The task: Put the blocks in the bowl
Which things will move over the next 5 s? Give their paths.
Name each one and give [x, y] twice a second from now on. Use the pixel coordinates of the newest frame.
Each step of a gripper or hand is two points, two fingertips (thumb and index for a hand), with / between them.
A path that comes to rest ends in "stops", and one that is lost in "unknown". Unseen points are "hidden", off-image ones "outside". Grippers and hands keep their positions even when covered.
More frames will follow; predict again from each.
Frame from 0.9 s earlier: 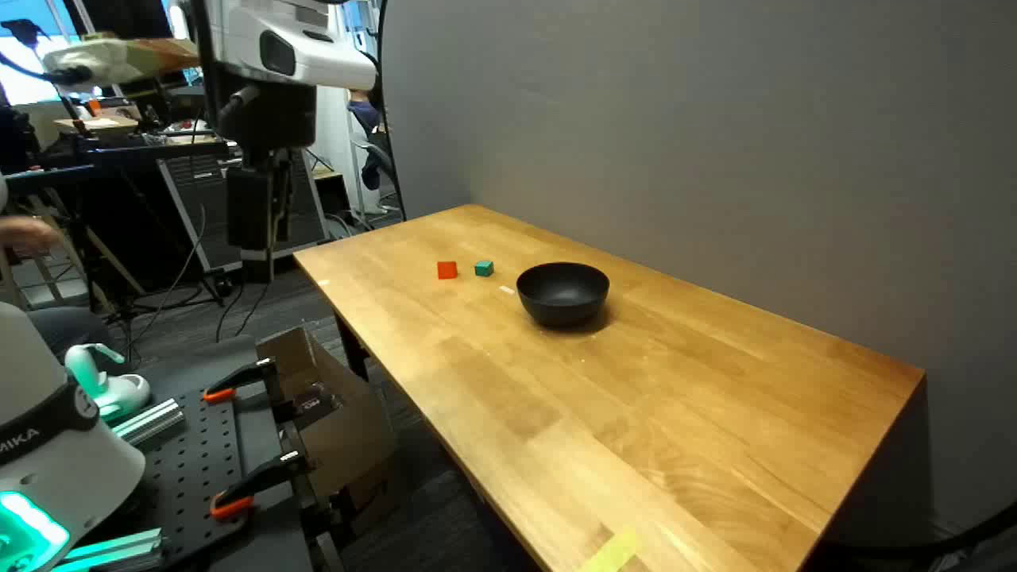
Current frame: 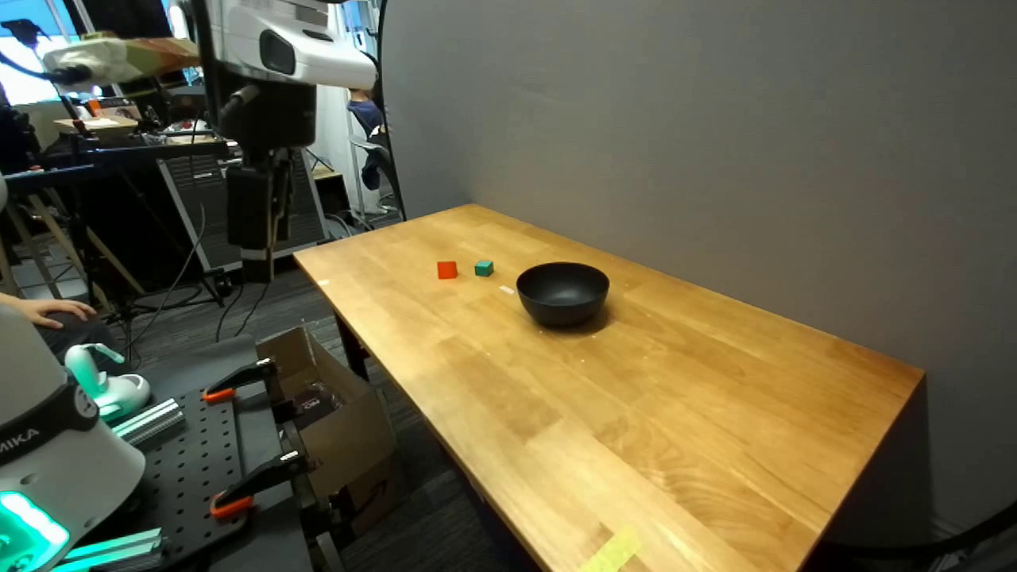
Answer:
red block: [447, 270] [447, 270] [447, 270] [447, 270] [447, 270] [447, 270] [447, 270] [448, 270] [473, 270] [514, 271] [530, 263]
human hand on the left: outside outside outside [20, 143]/[33, 148] [32, 144]/[48, 146] [35, 141]/[51, 141] [37, 141]/[53, 140] [38, 143]/[54, 141] outside outside outside
gripper: [260, 282]/[277, 244] [292, 279]/[300, 244] [404, 267]/[382, 248] [449, 272]/[420, 258] [462, 279]/[432, 266] [459, 283]/[430, 270] [455, 280]/[426, 268] [454, 278]/[433, 269] [479, 283]/[463, 278] [532, 280]/[517, 277] [532, 271]/[520, 268]

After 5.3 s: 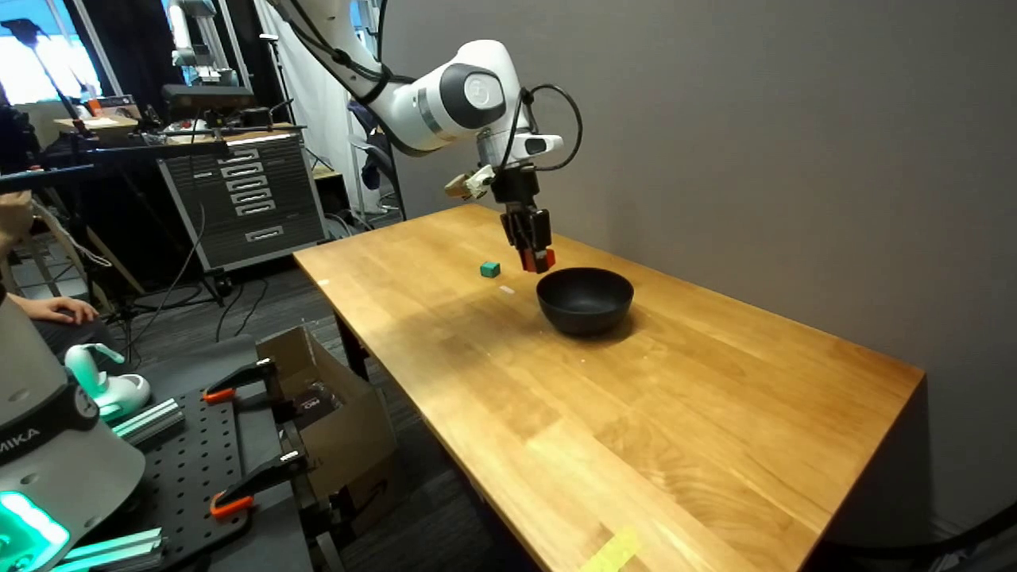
red block: [539, 259] [603, 301] stops
green block: [489, 270] [489, 270] [489, 270] [489, 270] [489, 270] [491, 268] [494, 268] [505, 269] [515, 270] [550, 249] [567, 266]
human hand on the left: [10, 195]/[29, 199] [4, 166]/[17, 169] [25, 157]/[41, 158] [48, 151]/[68, 150] [54, 140]/[71, 137] [56, 143]/[72, 140] [67, 149]/[83, 146] outside outside outside outside
gripper: [542, 271]/[530, 269] [557, 276]/[537, 270] [513, 271]/[492, 258] [482, 276]/[457, 262] [482, 286]/[453, 274] [492, 274]/[460, 267] [503, 274]/[471, 269] [505, 271]/[483, 268] [521, 272]/[504, 271] [568, 251]/[552, 255] [582, 240]/[563, 248]

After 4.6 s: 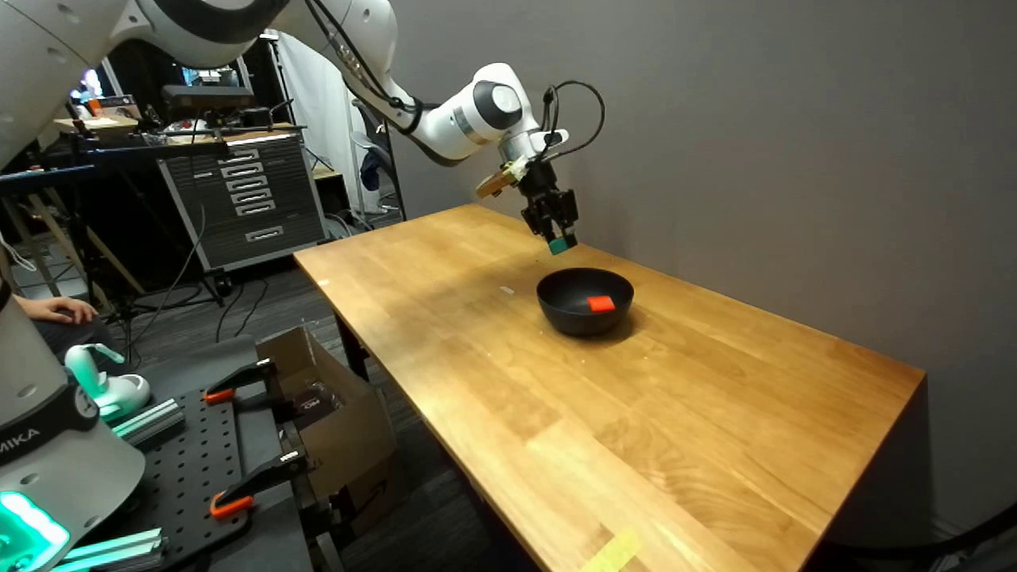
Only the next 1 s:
green block: [558, 245] [570, 272] [582, 299]
gripper: [573, 245]/[558, 249] [580, 242]/[559, 251] [525, 247]/[499, 247]

